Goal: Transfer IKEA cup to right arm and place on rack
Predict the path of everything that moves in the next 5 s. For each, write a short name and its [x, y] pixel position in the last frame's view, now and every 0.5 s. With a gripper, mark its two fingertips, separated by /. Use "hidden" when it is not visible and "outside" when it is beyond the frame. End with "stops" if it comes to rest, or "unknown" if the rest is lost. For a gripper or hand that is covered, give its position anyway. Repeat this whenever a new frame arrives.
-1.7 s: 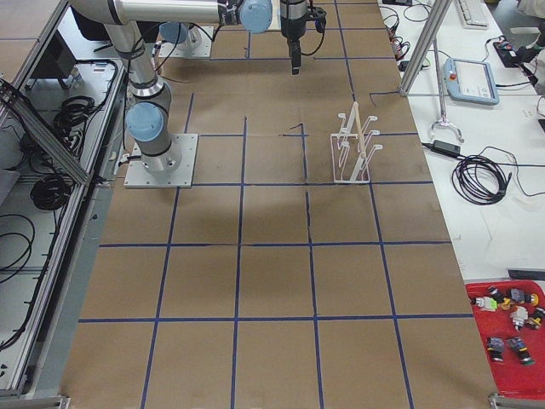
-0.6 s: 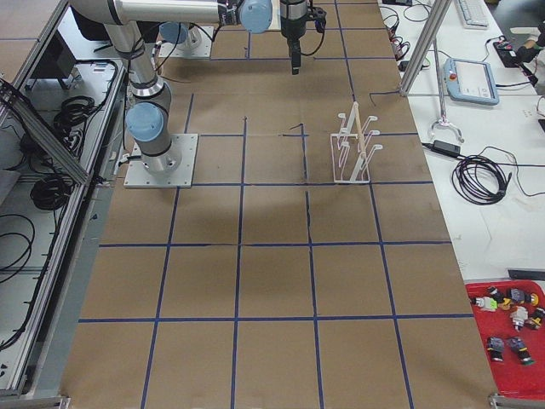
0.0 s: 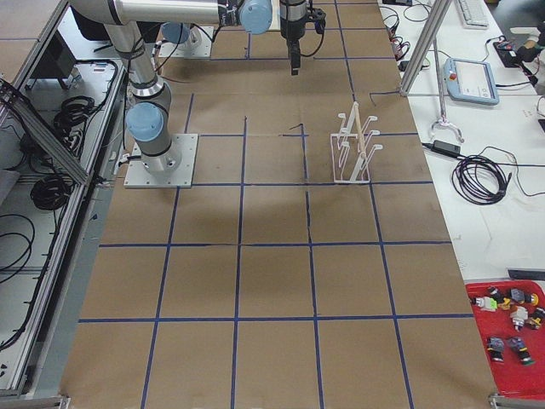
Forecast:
robot's left gripper: outside outside outside outside [288, 6]/[288, 15] [284, 13]/[284, 22] [283, 14]/[283, 23] [283, 18]/[283, 21] [285, 14]/[285, 14] outside outside
robot's right gripper: [292, 58]/[295, 75] [292, 59]/[294, 75] [291, 59]/[294, 76] [291, 60]/[294, 76] [291, 60]/[293, 76] [291, 60]/[293, 76] [291, 60]/[293, 76] [291, 60]/[293, 76] [291, 59]/[294, 76] [297, 54]/[299, 72] [309, 47]/[310, 68]

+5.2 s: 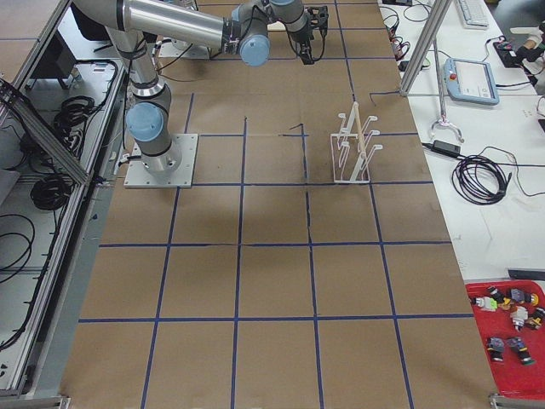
light blue cup: hidden hidden [329, 3] [322, 13] [313, 27] stops
robot's left gripper: outside outside outside [308, 13]/[307, 13] [303, 26]/[302, 26] [306, 24]/[306, 24] stops
robot's right gripper: [312, 40]/[312, 63] [312, 37]/[306, 61] [315, 36]/[305, 58] [318, 27]/[307, 48] [317, 27]/[305, 47] [317, 29]/[305, 49] [318, 29]/[305, 48] [320, 26]/[307, 44] [324, 24]/[311, 42] stops

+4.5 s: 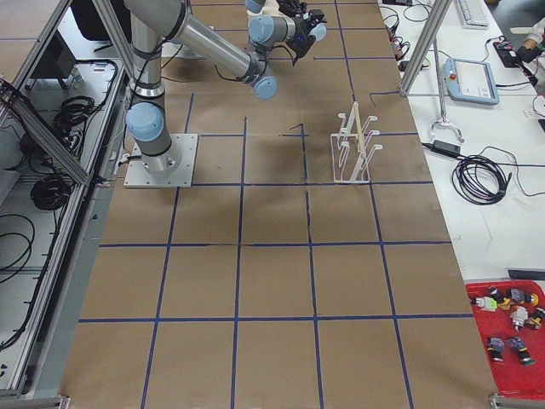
light blue cup: [315, 27] [315, 27] [315, 27] [315, 27] [319, 30] [323, 32] [328, 35] [339, 48] [352, 64] [365, 80] [376, 90]
robot's left gripper: [306, 23]/[306, 23] [306, 23]/[306, 23] [306, 23]/[306, 23] [309, 22]/[307, 23] [317, 19]/[306, 21] [317, 10]/[303, 11] outside outside outside [322, 3]/[325, 10] outside
robot's right gripper: [326, 22]/[313, 40] [326, 22]/[314, 39] [325, 22]/[316, 36] [325, 22]/[316, 36] [325, 22]/[316, 35] [326, 22]/[316, 35] [337, 29]/[327, 42] [350, 38]/[344, 55] [357, 51]/[359, 68] [370, 75]/[376, 89] [384, 83]/[391, 96]

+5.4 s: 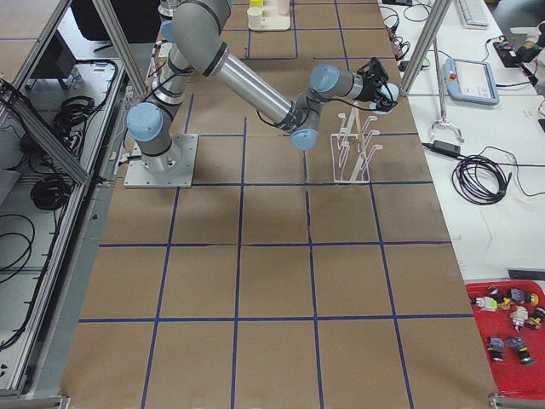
light blue cup: [385, 96] [381, 103] [377, 110] [373, 125] stops
robot's left gripper: outside outside outside outside outside outside/[261, 0] [257, 6]/[258, 15] [253, 13]/[255, 22] [255, 13]/[256, 21] [258, 16]/[258, 16] outside
robot's right gripper: [389, 92]/[396, 105] [387, 100]/[394, 113] [382, 103]/[389, 116] [380, 101]/[388, 118] [380, 98]/[389, 117] [382, 85]/[392, 104] [373, 54]/[384, 72] [351, 30]/[359, 52] [350, 16]/[348, 45] [336, 19]/[327, 45] [334, 19]/[324, 43]

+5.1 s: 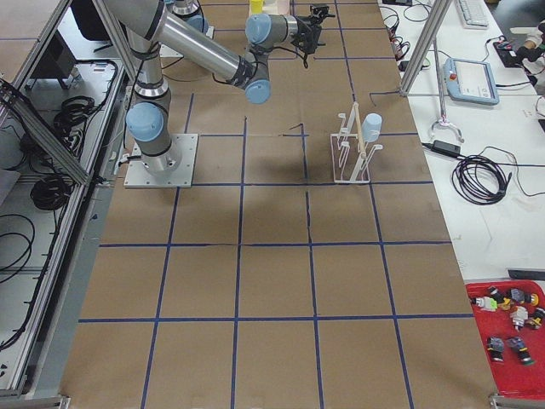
white cup: hidden hidden hidden hidden hidden [321, 5] [314, 16] [320, 25] stops
robot's left gripper: outside outside outside outside outside [314, 6]/[314, 7] [307, 19]/[307, 19] [312, 25]/[312, 25] [318, 22]/[317, 22] [315, 24]/[315, 24] [313, 27]/[312, 27]
robot's right gripper: [334, 18]/[325, 43] [337, 19]/[330, 43] [338, 18]/[331, 42] [338, 18]/[331, 42] [338, 18]/[331, 42] [339, 19]/[330, 43] [339, 21]/[329, 42] [336, 26]/[326, 47] [328, 30]/[317, 50] stops

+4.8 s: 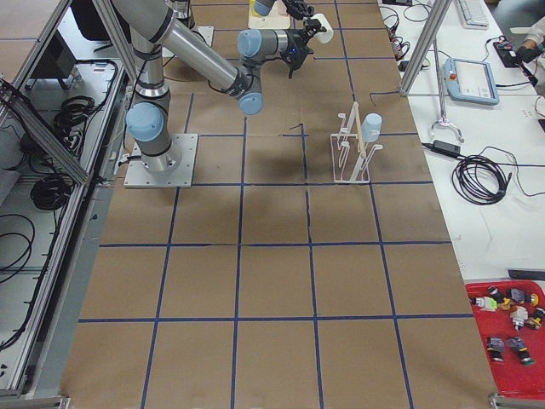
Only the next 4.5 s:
robot's left gripper: [313, 26]/[313, 26] [312, 27]/[312, 27] [313, 27]/[312, 27] [312, 27]/[312, 27] [312, 27]/[312, 27] [312, 26]/[312, 26] [312, 26]/[312, 26] [314, 26]/[312, 26] [318, 25]/[307, 22] [317, 16]/[302, 11]
robot's right gripper: [326, 31]/[314, 50] [326, 27]/[314, 47] [328, 25]/[316, 45] [331, 25]/[319, 45] [332, 24]/[320, 43] [330, 24]/[318, 43] [332, 25]/[323, 41] stops

